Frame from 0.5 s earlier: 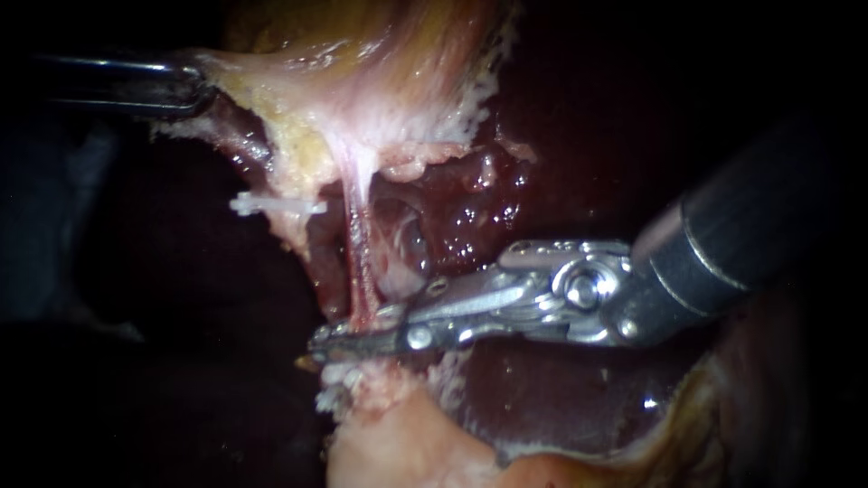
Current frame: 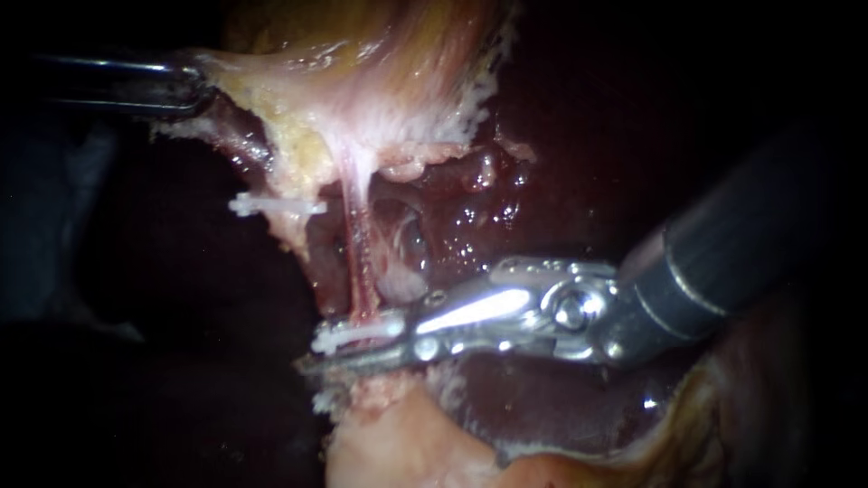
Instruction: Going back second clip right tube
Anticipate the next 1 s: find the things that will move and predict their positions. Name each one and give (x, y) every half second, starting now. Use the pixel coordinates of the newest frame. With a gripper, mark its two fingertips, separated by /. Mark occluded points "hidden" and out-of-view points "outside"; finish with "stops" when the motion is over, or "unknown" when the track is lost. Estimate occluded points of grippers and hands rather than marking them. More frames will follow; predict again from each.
white surgical clip: (358, 332) (364, 316) (364, 314)
white surgical clip: (364, 352) (368, 332) (366, 331)
right gripper: (324, 324)/(306, 369) (378, 282)/(332, 361) (465, 253)/(462, 340)

